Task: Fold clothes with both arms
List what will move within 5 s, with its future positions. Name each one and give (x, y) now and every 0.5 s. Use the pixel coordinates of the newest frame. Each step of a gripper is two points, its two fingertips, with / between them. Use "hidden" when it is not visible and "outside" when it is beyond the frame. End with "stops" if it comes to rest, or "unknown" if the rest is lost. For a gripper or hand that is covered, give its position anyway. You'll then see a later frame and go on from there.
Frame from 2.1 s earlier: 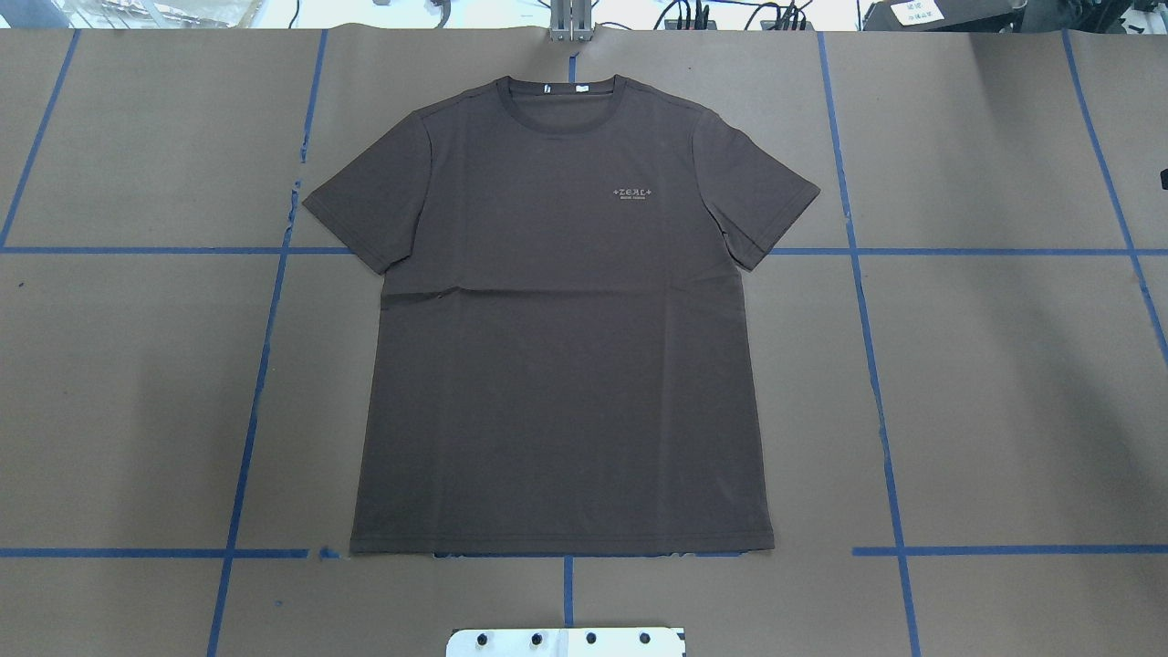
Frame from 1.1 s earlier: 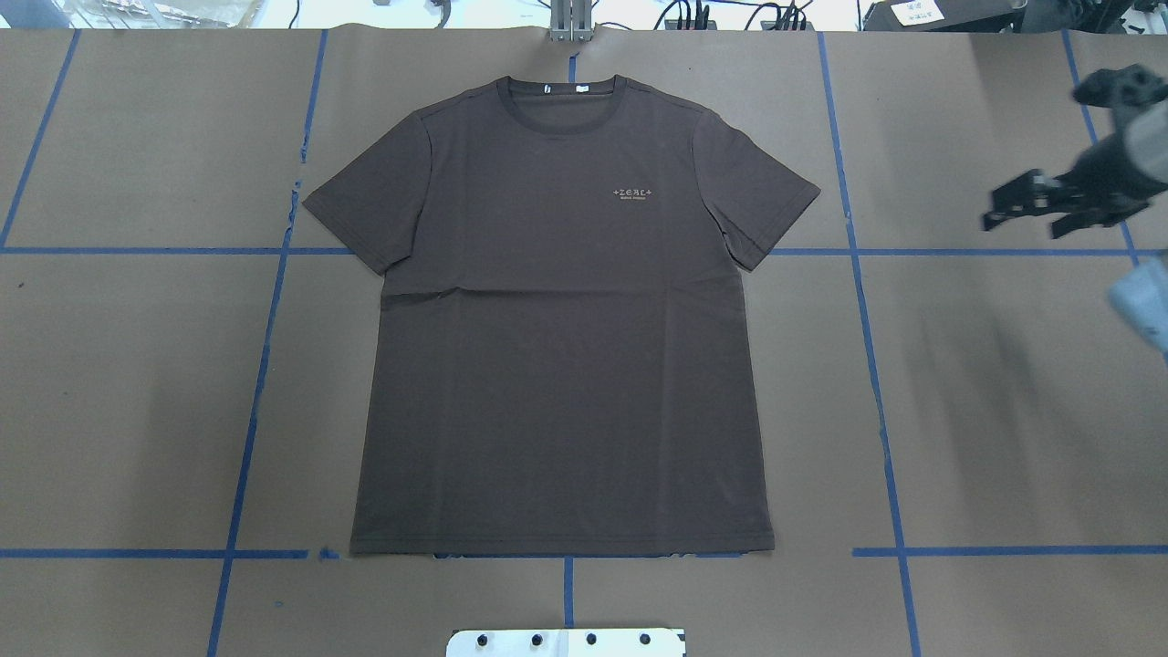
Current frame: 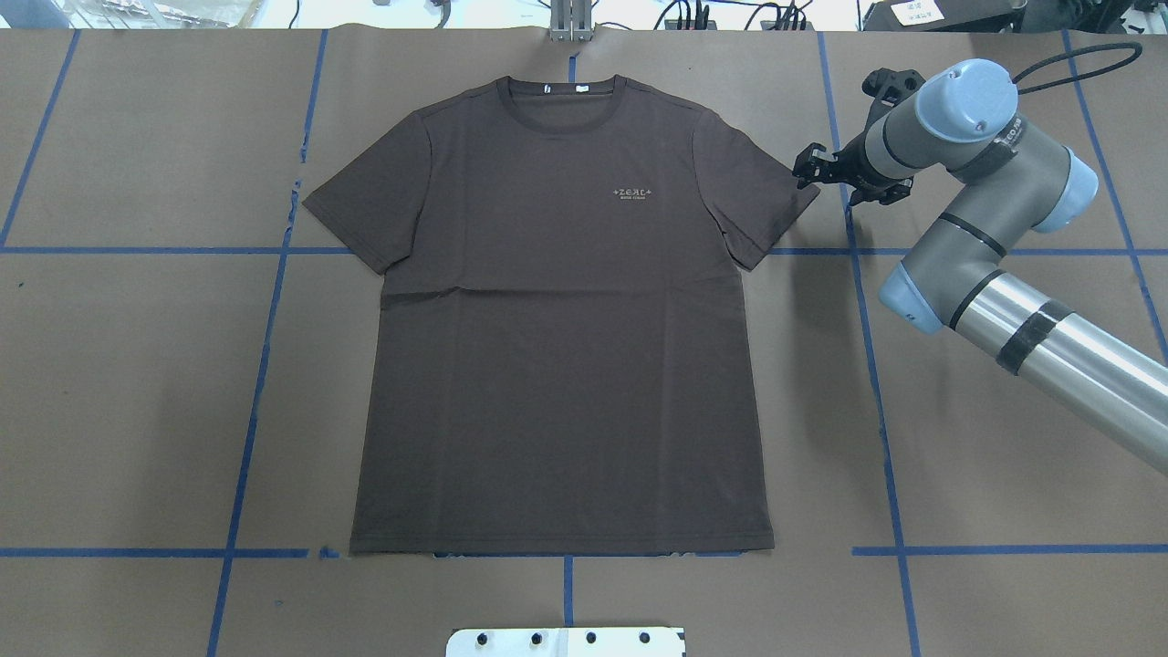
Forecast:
robot's left gripper: outside outside outside outside outside outside (46, 171)/(103, 180) (229, 160)/(287, 154) (279, 188)/(332, 177) (291, 200)/(339, 190) (307, 202)/(336, 196)
robot's right gripper: (801, 185)/(848, 200) (795, 188)/(837, 201) (792, 186)/(823, 195) (788, 178)/(789, 178) (730, 154)/(731, 155) (664, 152)/(671, 153) (616, 132)/(662, 149) (670, 128)/(730, 154) (693, 133)/(753, 160) stops

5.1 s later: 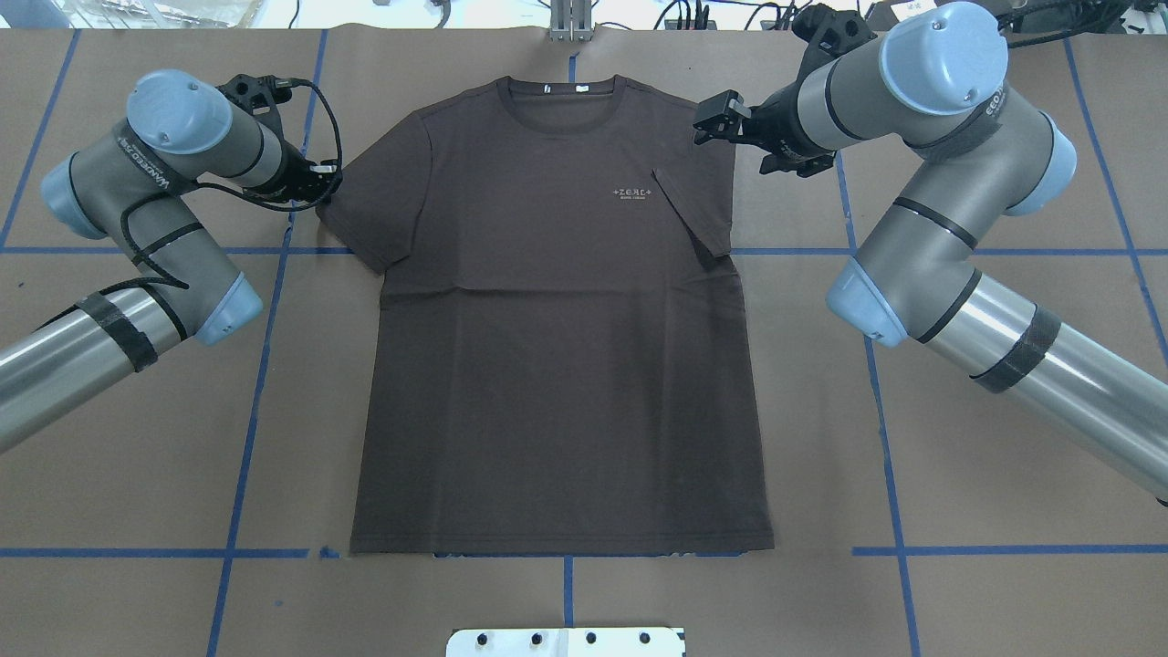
robot's left gripper: (314, 200)/(331, 197) (350, 181)/(351, 181) (447, 180)/(448, 180) (479, 187)/(507, 176) (471, 246)/(531, 217) (447, 259)/(508, 231) (439, 263)/(499, 234) (439, 264)/(498, 235) (427, 270)/(486, 239) (393, 391)/(453, 357) (332, 488)/(393, 465)
robot's right gripper: (699, 138)/(759, 165) (699, 138)/(759, 165) (703, 142)/(763, 169) (698, 154)/(757, 180) (669, 287)/(729, 318) (689, 463)/(754, 494) (727, 504)/(784, 536) (739, 523)/(777, 544) (756, 537)/(758, 538) stops

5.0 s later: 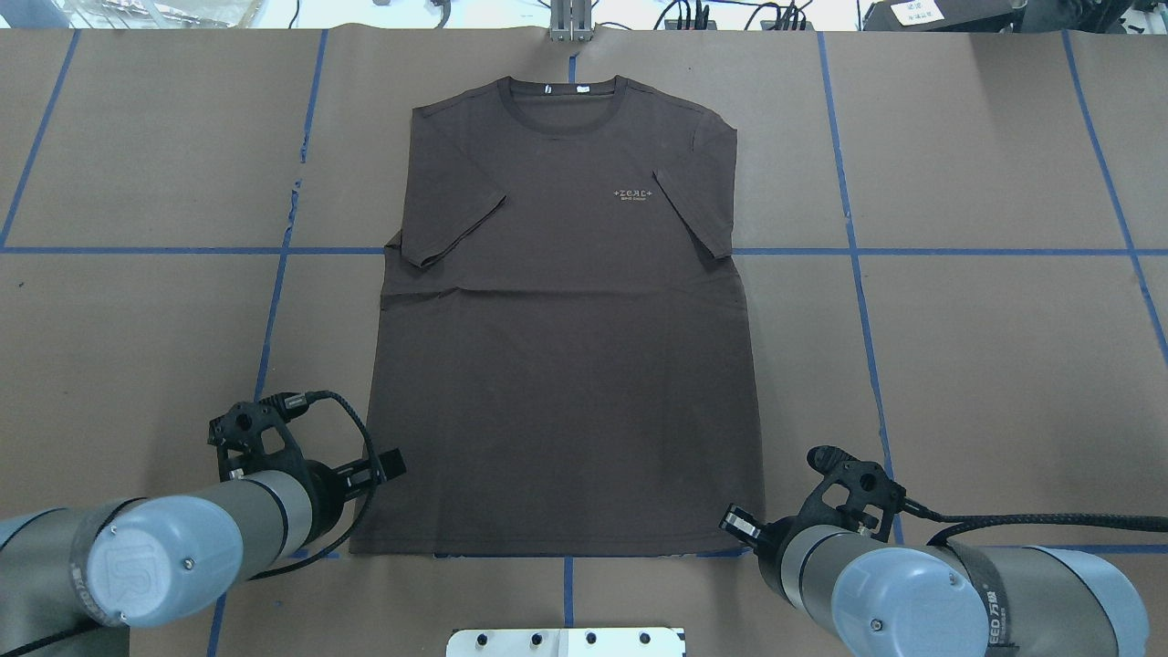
dark brown T-shirt: (566, 328) (566, 328) (566, 328) (566, 328) (566, 328) (569, 335) (575, 353) (587, 383) (589, 351) (587, 293) (584, 267)
robot's left gripper: (334, 485)/(396, 461) (333, 528)/(382, 510) (338, 533)/(380, 517) (343, 534)/(376, 522) (350, 534)/(371, 526) (380, 542)/(387, 540) (386, 551)/(388, 549) (381, 596)/(383, 595) (421, 427)/(423, 426) (427, 251)/(429, 251) (410, 173)/(412, 172)
robot's right gripper: (751, 534)/(754, 535) (753, 535)/(755, 536) (755, 536)/(757, 537) (756, 535)/(758, 536) (756, 535)/(758, 536) (755, 534)/(757, 536) (765, 554)/(767, 555) (819, 590)/(821, 591) (742, 434)/(744, 435) (710, 260)/(712, 261) (745, 166)/(747, 167)

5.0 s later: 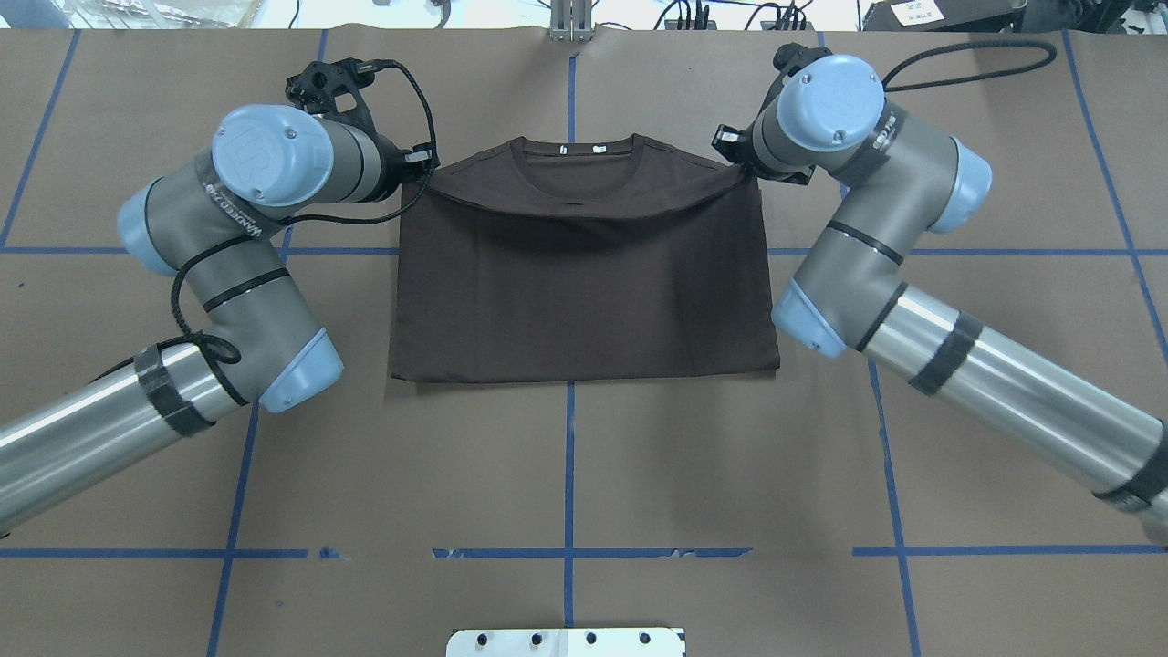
dark brown T-shirt: (584, 268) (589, 256) (591, 254) (591, 254) (591, 254) (591, 254) (591, 254) (597, 258) (655, 328) (699, 434) (699, 434)
robot's left gripper: (411, 175)/(413, 174) (404, 168)/(405, 168) (396, 165)/(433, 155) (410, 146)/(452, 133) (412, 144)/(455, 131) (411, 146)/(453, 132) (413, 151)/(454, 137) (415, 151)/(456, 136) (441, 146)/(484, 130) (482, 171)/(526, 149) (511, 296)/(554, 268)
robot's right gripper: (744, 170)/(746, 170) (755, 152)/(756, 153) (742, 146)/(754, 151) (725, 147)/(762, 164) (747, 255)/(788, 281) (745, 309)/(784, 335) (769, 328)/(778, 334) (776, 338)/(776, 338) (828, 445)/(829, 446) (832, 628)/(846, 634) (824, 502)/(887, 540)

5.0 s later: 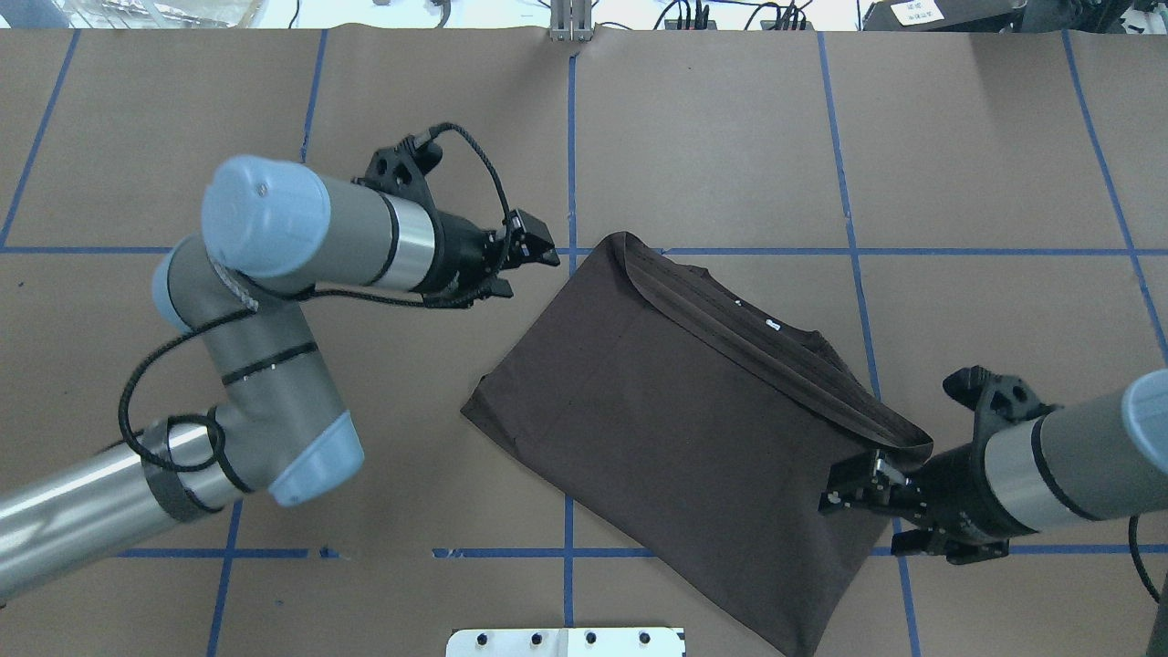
dark brown T-shirt: (699, 434) (699, 434) (699, 434) (695, 431) (678, 416) (601, 344) (524, 273) stops
robot's left gripper: (511, 285)/(554, 257) (494, 391)/(538, 365) (479, 415)/(522, 392) (486, 420)/(501, 411) (461, 341)/(461, 341) (432, 164)/(433, 164) (446, 72)/(465, 64) (421, 128)/(477, 94) (387, 148)/(449, 106) (371, 132)/(429, 80) (370, 130)/(427, 75)
robot's right gripper: (823, 516)/(883, 550) (825, 402)/(889, 450) (820, 394)/(885, 443) (817, 396)/(881, 445) (805, 392)/(869, 441) (798, 372)/(859, 421) (786, 334)/(844, 382) (697, 330)/(757, 374) (594, 384)/(661, 414) (562, 412)/(630, 427) (587, 396)/(654, 400)

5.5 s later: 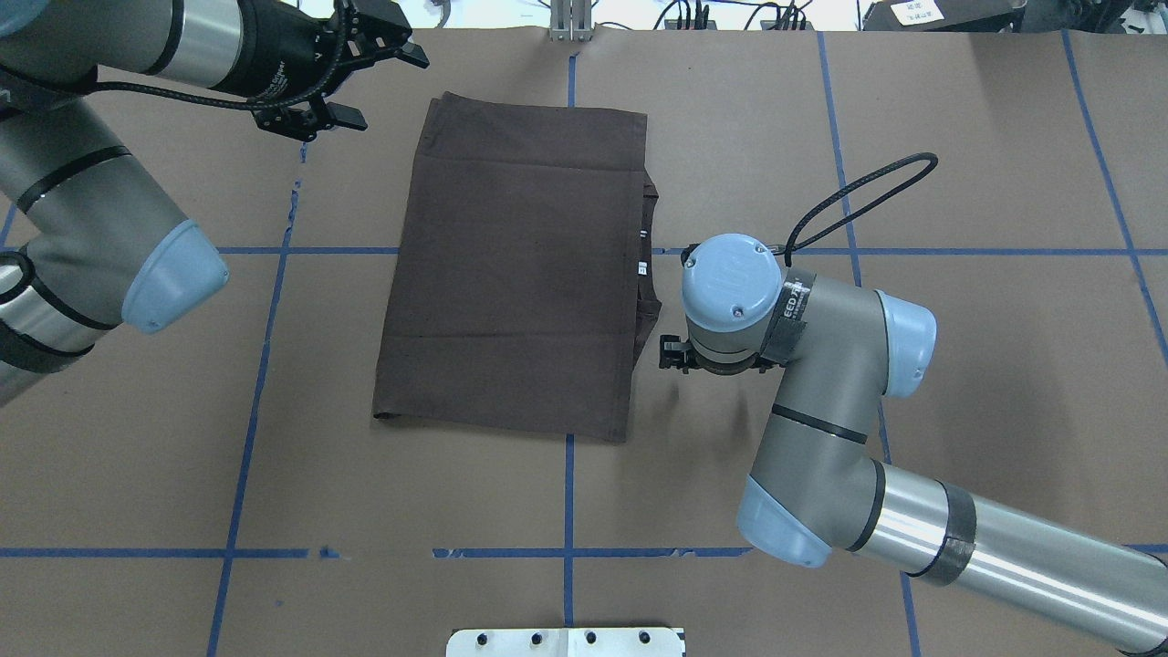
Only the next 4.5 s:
robot's right gripper: (684, 368)/(753, 367) (624, 376)/(692, 396) (590, 392)/(641, 439) (581, 390)/(621, 442) (574, 369)/(612, 421) (570, 373)/(610, 423) (574, 389)/(609, 432) (574, 393)/(606, 432) (570, 392)/(602, 430) (576, 392)/(589, 407)

